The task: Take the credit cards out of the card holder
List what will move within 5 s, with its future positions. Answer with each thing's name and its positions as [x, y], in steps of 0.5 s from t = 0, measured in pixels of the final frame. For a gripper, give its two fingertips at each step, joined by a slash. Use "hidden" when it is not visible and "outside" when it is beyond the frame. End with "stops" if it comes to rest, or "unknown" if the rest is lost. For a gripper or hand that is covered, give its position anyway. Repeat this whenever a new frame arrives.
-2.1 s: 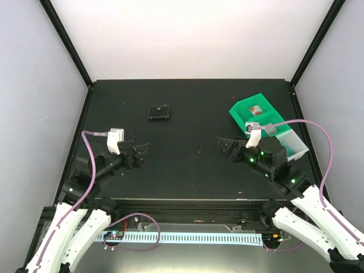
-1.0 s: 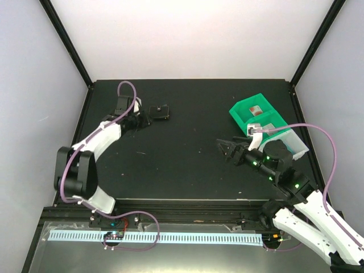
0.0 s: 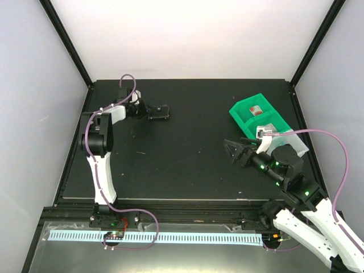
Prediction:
black card holder: [159, 113] [160, 113] [162, 123] [173, 143] [184, 160] [187, 167] [187, 168] [186, 174] [186, 180] stops
robot's left gripper: [148, 112]/[152, 110] [151, 112]/[151, 112] [153, 119]/[153, 119] [165, 139]/[165, 139] [179, 158]/[179, 158] [174, 156]/[179, 155] [164, 164]/[171, 163] [164, 169]/[170, 167] [166, 174]/[171, 172] [166, 177]/[170, 175] [166, 178]/[170, 175]
robot's right gripper: [224, 142]/[240, 139] [226, 143]/[242, 140] [228, 146]/[244, 143] [224, 148]/[241, 145] [206, 159]/[218, 155] [196, 160]/[203, 158] [190, 163]/[196, 161] [190, 179]/[195, 177] [186, 175]/[193, 172] [184, 179]/[190, 175] [188, 174]/[188, 174]

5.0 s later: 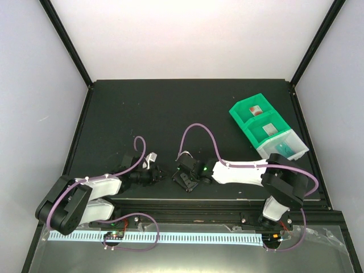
black card holder: [185, 179] [186, 180] [185, 182] [186, 182] [186, 176] [183, 173] [187, 171] [188, 172] [188, 172] [188, 172] [182, 173]
robot's left gripper: [166, 178]/[170, 175] [168, 178]/[172, 176] [172, 179]/[174, 177] [174, 178]/[175, 177] [171, 163]/[178, 161] [161, 168]/[170, 167] [161, 174]/[169, 172] [163, 176]/[170, 174] [164, 175]/[171, 173] [164, 172]/[172, 170] [167, 169]/[175, 166]
robot's right gripper: [188, 174]/[188, 174] [188, 175]/[188, 175] [186, 178]/[186, 178] [191, 174]/[191, 174] [193, 166]/[193, 166] [184, 162]/[184, 162] [205, 162]/[205, 162] [209, 168]/[211, 168] [197, 159]/[203, 158] [192, 169]/[196, 168] [187, 175]/[190, 175]

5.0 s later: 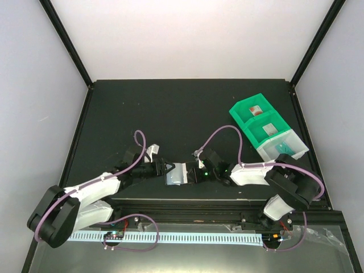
robot's left gripper: [166, 169]/[174, 166] [167, 172]/[175, 169] [170, 171]/[175, 169] [177, 174]/[181, 172] [179, 170]/[185, 168] [170, 174]/[180, 173] [173, 173]/[180, 172] [178, 172]/[184, 170] [187, 174]/[192, 172] [192, 175]/[198, 173] [174, 165]/[182, 163]
robot's right gripper: [187, 175]/[191, 175] [186, 176]/[190, 175] [187, 176]/[190, 175] [187, 176]/[190, 176] [190, 178]/[193, 178] [190, 178]/[194, 178] [190, 178]/[193, 178] [189, 178]/[193, 177] [195, 171]/[200, 170] [202, 167]/[209, 166] [193, 169]/[198, 169]

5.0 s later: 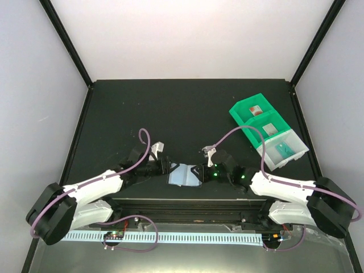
robot's left gripper: [171, 167]/[179, 165] [169, 173]/[178, 171] [171, 175]/[180, 173] [172, 174]/[181, 172] [176, 174]/[184, 171] [181, 172]/[188, 169] [171, 170]/[181, 168] [171, 172]/[182, 170] [174, 174]/[183, 171] [179, 175]/[186, 173] [190, 177]/[197, 175]
robot's right gripper: [191, 170]/[195, 169] [191, 176]/[195, 175] [192, 175]/[196, 174] [192, 175]/[196, 174] [192, 175]/[196, 174] [195, 175]/[198, 174] [195, 175]/[198, 174] [195, 175]/[198, 174] [195, 175]/[198, 174] [195, 175]/[198, 174] [201, 173]/[205, 173]

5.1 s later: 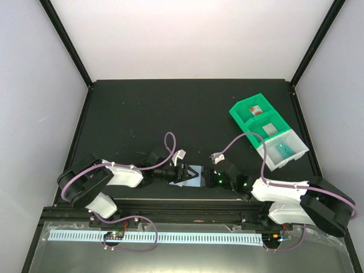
robot's left gripper: [191, 177]/[198, 175] [183, 170]/[192, 168] [171, 170]/[182, 168] [172, 172]/[182, 170] [174, 173]/[184, 170] [178, 173]/[187, 170] [180, 173]/[188, 170] [185, 172]/[192, 169] [187, 171]/[195, 168] [193, 171]/[201, 169] [182, 167]/[192, 165]
robot's right gripper: [202, 173]/[205, 173] [198, 173]/[202, 172] [194, 176]/[197, 175] [194, 175]/[198, 175] [194, 175]/[198, 174] [196, 175]/[199, 174] [196, 175]/[200, 175] [195, 176]/[202, 175] [192, 176]/[201, 174] [199, 174]/[208, 172] [199, 175]/[205, 174]

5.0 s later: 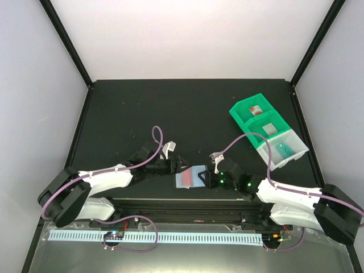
robot's left gripper: [181, 168]/[191, 165] [173, 171]/[183, 167] [174, 172]/[184, 168] [177, 172]/[186, 168] [178, 173]/[188, 169] [179, 172]/[188, 169] [182, 172]/[191, 168] [190, 173]/[198, 170] [191, 169]/[200, 167] [178, 168]/[188, 165] [167, 169]/[176, 165]
robot's right gripper: [198, 175]/[204, 174] [189, 176]/[194, 175] [190, 177]/[191, 177] [190, 177]/[191, 177] [190, 177]/[191, 177] [190, 177]/[191, 177] [190, 177]/[191, 177] [197, 176]/[200, 175] [202, 173]/[206, 172] [196, 173]/[201, 173] [185, 175]/[190, 174]

